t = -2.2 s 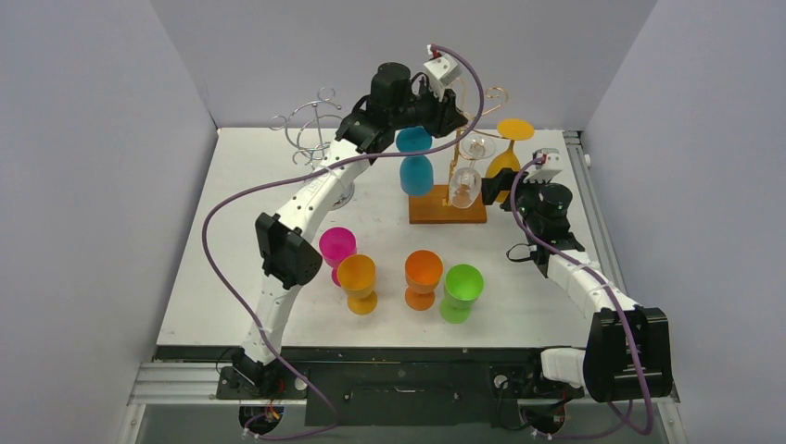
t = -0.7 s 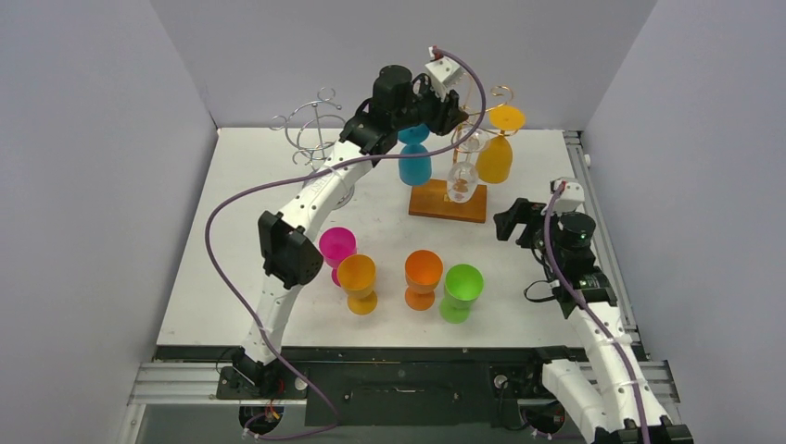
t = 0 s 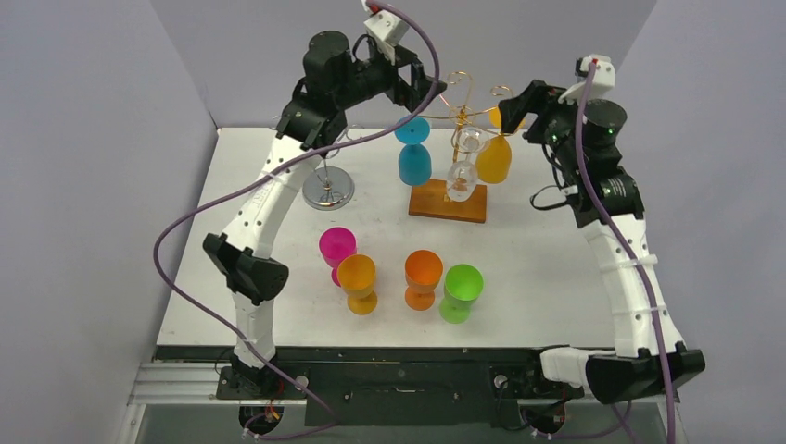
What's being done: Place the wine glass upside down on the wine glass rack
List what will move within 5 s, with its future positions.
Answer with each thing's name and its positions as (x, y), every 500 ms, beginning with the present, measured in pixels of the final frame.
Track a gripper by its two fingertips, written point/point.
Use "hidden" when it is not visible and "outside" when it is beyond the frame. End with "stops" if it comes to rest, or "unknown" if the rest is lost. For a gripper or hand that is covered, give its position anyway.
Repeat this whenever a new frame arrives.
gold wire rack with wooden base: (456, 153) (456, 153) (456, 153) (456, 153) (456, 153) (456, 158) (456, 165) stops
yellow wine glass: (497, 147) (497, 147) (497, 147) (497, 147) (497, 147) (495, 157) (490, 171) (485, 180) stops
clear wine glass: (464, 168) (464, 168) (464, 168) (464, 168) (464, 168) (457, 173) (446, 179) (442, 182) (443, 183) (442, 184) (435, 181)
clear wine glass: (419, 107) (419, 107) (419, 107) (419, 107) (419, 107) (423, 108) (429, 112) (436, 114) stops
robot's left gripper: (417, 57)/(446, 84) (318, 88)/(352, 108) (308, 114)/(341, 138) (311, 121)/(343, 144) (311, 122)/(343, 145) (310, 126)/(342, 150) (307, 129)/(340, 154) (304, 133)/(337, 160) (305, 141)/(337, 166) stops
robot's right gripper: (500, 103)/(537, 108) (441, 96)/(469, 90) (489, 73)/(514, 75) (496, 80)/(511, 87) (496, 86)/(503, 89) (508, 98)/(511, 100) (518, 114)/(521, 117) (519, 123)/(528, 133) (514, 101)/(546, 114) (466, 114)/(486, 102) (460, 137)/(473, 123)

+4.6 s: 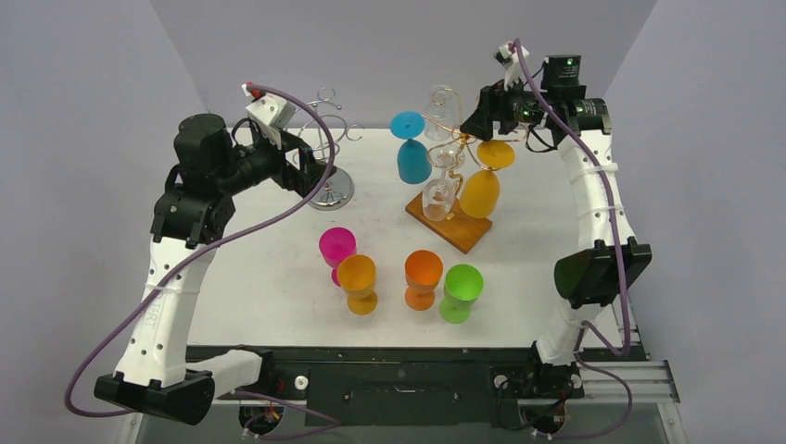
gold wire rack with wooden base: (457, 172) (454, 171) (451, 170) (452, 172) (456, 177) (457, 178) (457, 178) (457, 178) (449, 177) (436, 177) (425, 177)
blue wine glass: (411, 150) (407, 146) (402, 143) (405, 145) (412, 151) (414, 151) (413, 150) (413, 149) (414, 136) (418, 124) (406, 124)
yellow wine glass: (485, 182) (481, 182) (476, 182) (475, 183) (476, 187) (478, 191) (480, 194) (481, 196) (464, 193) (434, 190) (411, 186)
clear wine glass: (441, 185) (432, 180) (424, 174) (425, 177) (433, 187) (434, 188) (433, 187) (432, 186) (419, 173) (406, 158) (383, 155)
clear wine glass: (440, 114) (437, 112) (435, 109) (438, 111) (446, 118) (448, 119) (447, 118) (447, 118) (454, 116) (465, 120) (454, 119)
robot's right gripper: (461, 128)/(479, 115) (460, 137)/(471, 125) (454, 128)/(457, 125) (451, 127)/(455, 124) (453, 132)/(462, 126) (462, 137)/(473, 124) (460, 145)/(469, 132) (456, 139)/(459, 133) (454, 132)/(458, 129) (442, 129)/(447, 126) (422, 127)/(427, 124)

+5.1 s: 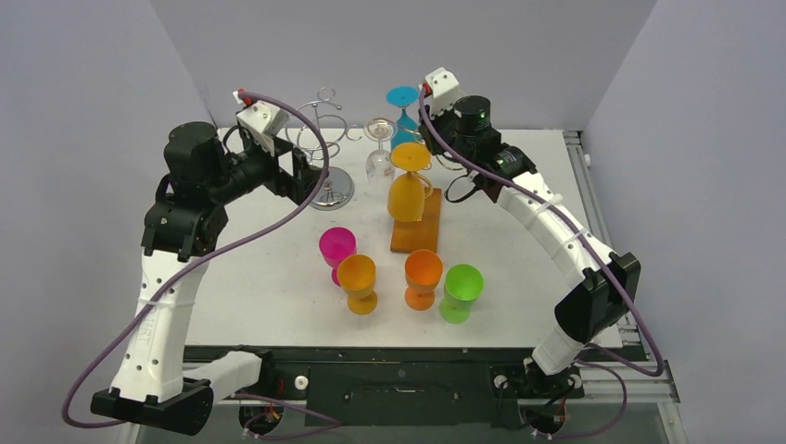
green wine glass: (461, 292) (461, 292) (461, 292) (461, 292) (462, 290) (466, 281) (452, 247) (433, 207) (412, 196) (387, 206) (357, 232)
robot's left gripper: (293, 145)/(327, 171) (292, 155)/(326, 179) (273, 158)/(312, 176) (259, 177)/(300, 192) (259, 196)/(299, 212) (264, 208)/(301, 228) (289, 203)/(320, 231) (332, 190)/(356, 218) (347, 203)/(366, 226) (355, 204)/(359, 209) (324, 185)/(325, 188)
robot's right gripper: (421, 128)/(427, 125) (417, 125)/(435, 116) (465, 123)/(494, 122) (461, 239)/(492, 236) (473, 272)/(498, 270) (480, 276)/(483, 276) (523, 220)/(526, 220) (467, 192)/(470, 191) (443, 178)/(446, 177) (421, 184)/(426, 181) (442, 218)/(473, 195)

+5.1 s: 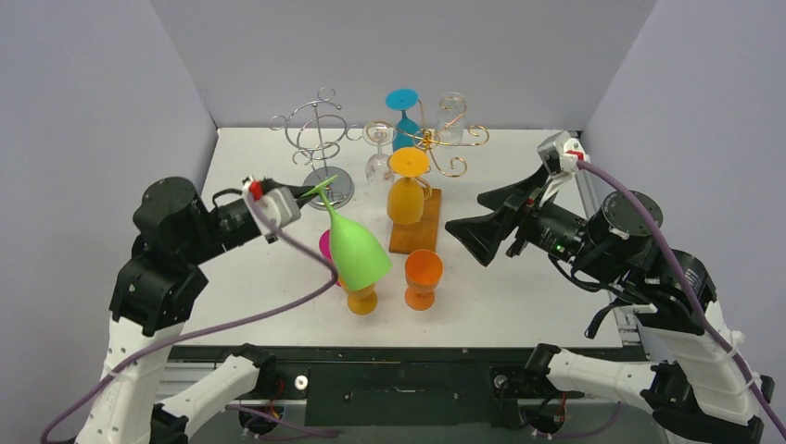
green wine glass: (350, 238) (343, 240) (337, 244) (340, 249) (441, 192) (489, 177) (478, 179) (460, 177) (453, 183) (455, 189) (456, 193)
robot's left gripper: (317, 188)/(318, 192) (316, 195)/(317, 196) (317, 206)/(318, 208) (318, 208)/(319, 210) (292, 170)/(325, 212) (268, 144)/(311, 192) (283, 183)/(319, 224) (285, 192)/(320, 233) stops
robot's right gripper: (444, 222)/(474, 195) (362, 274)/(382, 236) (340, 287)/(352, 245) (332, 299)/(336, 259) (391, 239)/(405, 208) (464, 208)/(493, 195) (456, 199)/(484, 189) (444, 197)/(470, 185) (433, 205)/(458, 189) (438, 212)/(464, 197) (437, 212)/(462, 199)

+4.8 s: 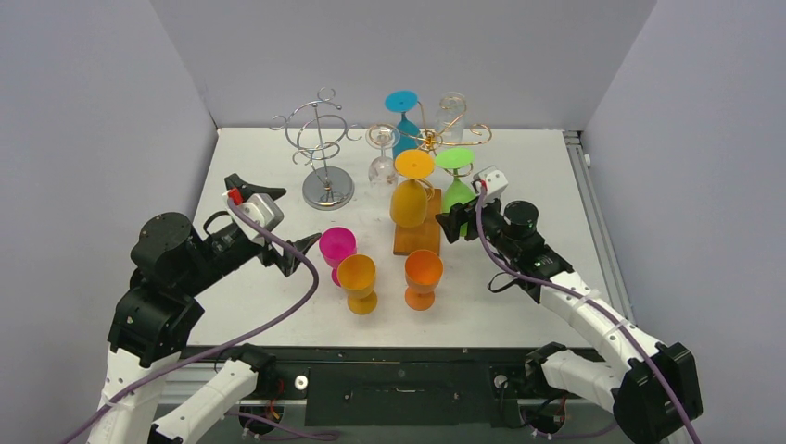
robot's left gripper: (288, 190)/(322, 231) (287, 190)/(321, 230) (284, 190)/(319, 230) (284, 190)/(318, 231) (287, 194)/(320, 233) (293, 194)/(325, 232) (311, 175)/(341, 212) (324, 170)/(353, 205) (315, 185)/(345, 218) (300, 199)/(333, 223) (275, 176)/(310, 190)
robot's right gripper: (438, 214)/(464, 200) (431, 212)/(456, 200) (434, 212)/(460, 199) (442, 211)/(469, 200) (442, 211)/(471, 201) (441, 214)/(470, 206) (429, 220)/(458, 208) (429, 235)/(456, 226) (440, 255)/(467, 249) (442, 232)/(471, 222) (389, 252)/(417, 230)

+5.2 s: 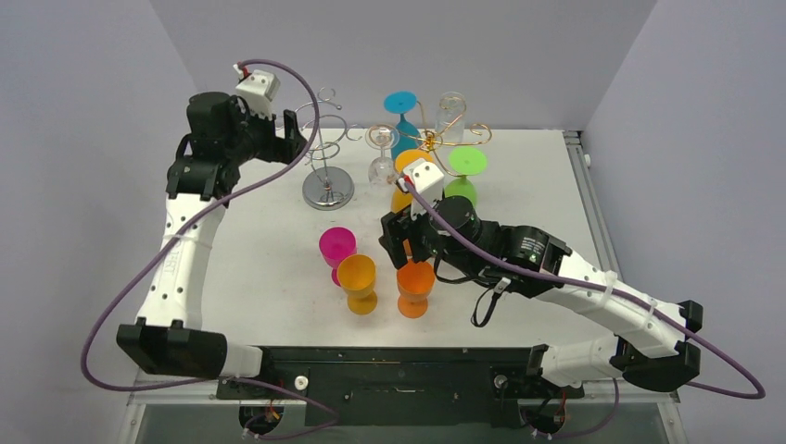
yellow wine glass: (359, 282) (359, 282) (359, 282) (359, 282) (359, 282) (359, 282) (359, 283) (365, 285) (372, 276) (374, 228) (357, 207)
silver wire rack: (322, 151) (322, 151) (322, 151) (322, 152) (313, 185) (302, 217) stops
robot's left gripper: (273, 132)/(305, 142) (298, 105)/(323, 113) (319, 113)/(329, 116) (320, 112)/(323, 113) (307, 150)/(310, 151) (280, 177)/(308, 191) (256, 179)/(296, 195) (232, 196)/(277, 209) (235, 199)/(280, 214) (270, 213)/(304, 238) (297, 228)/(321, 246)
robot's right gripper: (381, 240)/(409, 220) (385, 237)/(409, 221) (397, 225)/(414, 215) (400, 232)/(409, 227) (391, 242)/(399, 237) (359, 268)/(374, 254) (338, 301)/(356, 278) (342, 296)/(350, 285) (355, 284)/(357, 281) (383, 228)/(385, 225) (361, 211)/(363, 208)

